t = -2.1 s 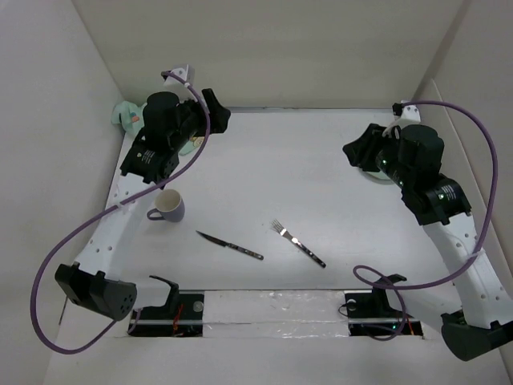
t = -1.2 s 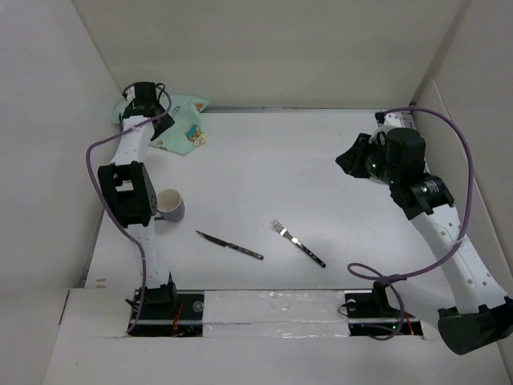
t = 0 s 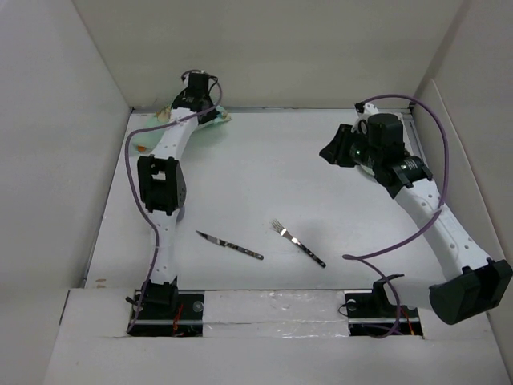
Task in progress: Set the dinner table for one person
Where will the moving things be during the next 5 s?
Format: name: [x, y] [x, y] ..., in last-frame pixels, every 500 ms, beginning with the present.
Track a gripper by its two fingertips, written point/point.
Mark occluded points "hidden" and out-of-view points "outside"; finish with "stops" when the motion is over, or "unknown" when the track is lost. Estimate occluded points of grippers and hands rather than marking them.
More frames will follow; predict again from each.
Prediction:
green patterned cloth placemat: [180, 126] [272, 133] [258, 176] [257, 179] [259, 176] [262, 173] [265, 171] [269, 165] [275, 154] [276, 152] [268, 129]
robot's left gripper: [212, 118]/[214, 117] [231, 79]/[233, 79] [249, 130]/[251, 130] [232, 121]/[252, 119] [251, 186]/[262, 188] [263, 210]/[278, 215] [266, 211]/[274, 214] [269, 190]/[271, 191] [215, 121]/[217, 121] [198, 130]/[200, 129] [174, 73]/[176, 72]
robot's right gripper: [320, 152]/[325, 152] [316, 141]/[330, 144] [314, 165]/[319, 166] [292, 182]/[303, 185] [296, 182]/[306, 184] [302, 184]/[302, 184] [307, 183]/[307, 183] [312, 179]/[312, 179] [328, 164]/[328, 164] [340, 156]/[340, 156] [361, 104]/[361, 104]

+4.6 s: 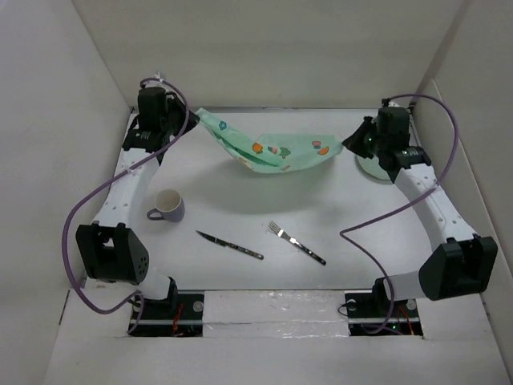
green patterned cloth placemat: [273, 148] [267, 122] [262, 96] [256, 125] [258, 150] [264, 154] [266, 156] [265, 133] [265, 123] [267, 119] [265, 135]
robot's left gripper: [196, 118]/[198, 117] [176, 71]/[178, 70] [186, 68]/[187, 67] [181, 141]/[181, 140] [193, 163]/[194, 162] [192, 173]/[193, 172] [195, 181]/[196, 180] [176, 99]/[178, 98] [171, 83]/[172, 82] [174, 70]/[175, 69] [193, 160]/[195, 159]
robot's right gripper: [344, 142]/[344, 142] [356, 103]/[356, 103] [338, 61]/[338, 61] [327, 145]/[327, 145] [331, 168]/[331, 168] [344, 180]/[344, 180] [346, 183]/[346, 183] [355, 111]/[355, 111] [369, 79]/[369, 79] [370, 63]/[370, 63] [344, 162]/[344, 162]

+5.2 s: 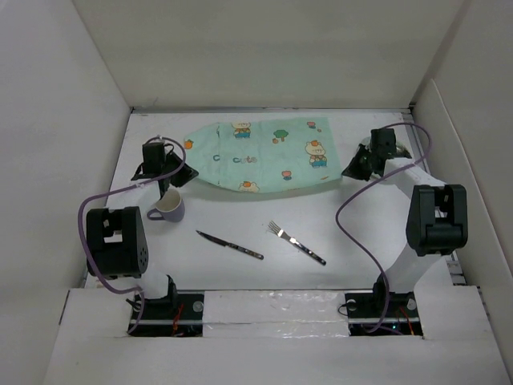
green patterned cloth placemat: [263, 155] [264, 158] [269, 136] [269, 118] [270, 97] [265, 140] [266, 157] [268, 162] [271, 164] stops
robot's left gripper: [196, 173]/[197, 172] [197, 178]/[198, 177] [179, 90]/[180, 89] [175, 64]/[177, 63] [180, 59]/[181, 58] [193, 160]/[194, 159] [196, 184]/[197, 183] [196, 186]/[197, 185] [195, 188]/[200, 184] [204, 150]/[206, 148] [263, 139]/[270, 139]
robot's right gripper: [343, 173]/[343, 173] [345, 179]/[345, 179] [373, 94]/[373, 94] [371, 66]/[371, 66] [369, 52]/[369, 52] [344, 160]/[344, 160] [346, 181]/[346, 181] [348, 194]/[348, 194] [353, 195]/[354, 195] [353, 176]/[365, 185] [393, 170]/[398, 182]

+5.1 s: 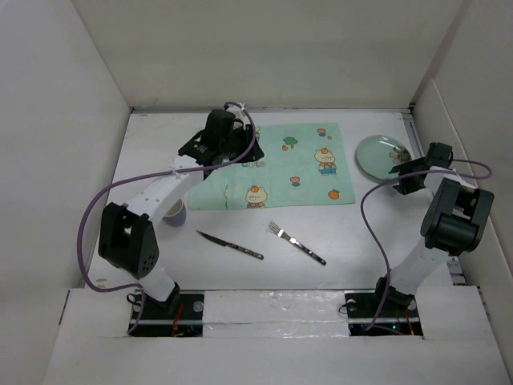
green plate with flower: [384, 157] [382, 154] [381, 147] [377, 137] [278, 152] [270, 164] stops
purple mug: [169, 209] [169, 209] [169, 209] [169, 209] [169, 209] [169, 209] [169, 209] [169, 209] [169, 209] [169, 213] [181, 216]
robot's left gripper: [256, 154]/[263, 154] [246, 147]/[253, 147] [238, 143]/[244, 142] [246, 143]/[254, 143] [220, 136]/[233, 136] [208, 147]/[220, 146] [210, 145]/[218, 144] [202, 122]/[210, 120] [176, 137]/[186, 135] [178, 149]/[189, 146] [175, 148]/[187, 144]
robot's right gripper: [391, 173]/[394, 185] [388, 173]/[389, 180] [388, 171]/[389, 173] [397, 141]/[397, 141] [298, 157]/[299, 157] [289, 165]/[289, 165] [291, 170]/[298, 177] [276, 147]/[276, 147] [182, 184]/[200, 181] [178, 207]/[187, 204] [193, 204]/[193, 204]

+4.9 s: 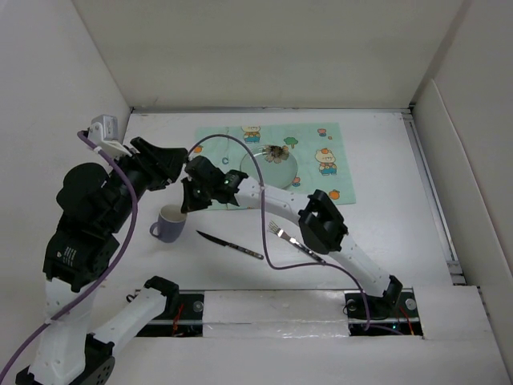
purple mug: [169, 224] [235, 183] [313, 134] [329, 125] [329, 128] stops
black-handled fork: [297, 243] [297, 243] [297, 243] [297, 243] [297, 243] [297, 243] [297, 243] [297, 244] [297, 247] [245, 174] [228, 167]
robot's left gripper: [175, 150]/[187, 147] [192, 133]/[204, 130] [206, 130]/[217, 127] [210, 129]/[221, 127] [210, 129]/[222, 128] [220, 132]/[222, 132] [220, 137]/[226, 136] [221, 137]/[228, 136] [215, 136]/[223, 136] [211, 139]/[219, 138] [210, 155]/[219, 155]
robot's right gripper: [184, 210]/[184, 210] [285, 115]/[285, 115] [346, 117]/[346, 117] [346, 120]/[346, 120] [343, 119]/[347, 121] [347, 111]/[347, 111] [304, 228]/[314, 226] [299, 253]/[311, 249] [300, 254]/[301, 253] [248, 184]/[249, 184] [227, 174]/[228, 174]

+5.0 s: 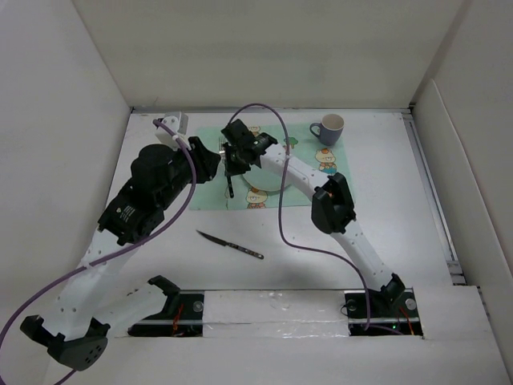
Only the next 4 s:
black-handled knife: [230, 245] [230, 245] [230, 245] [230, 244] [230, 243] [242, 209] [307, 156] [310, 160] [314, 162]
robot's left gripper: [210, 155]/[219, 155] [217, 164]/[226, 164] [209, 146]/[218, 146] [212, 125]/[223, 124] [210, 125]/[221, 124] [197, 118]/[211, 116] [216, 128]/[230, 129] [220, 134]/[234, 135] [223, 136]/[236, 137]
robot's right gripper: [227, 175]/[229, 174] [226, 177]/[230, 178] [240, 175]/[240, 175] [247, 253]/[260, 240] [238, 251]/[244, 243] [247, 229]/[247, 229] [310, 162]/[310, 162] [314, 166]/[314, 166] [312, 167]/[319, 167]

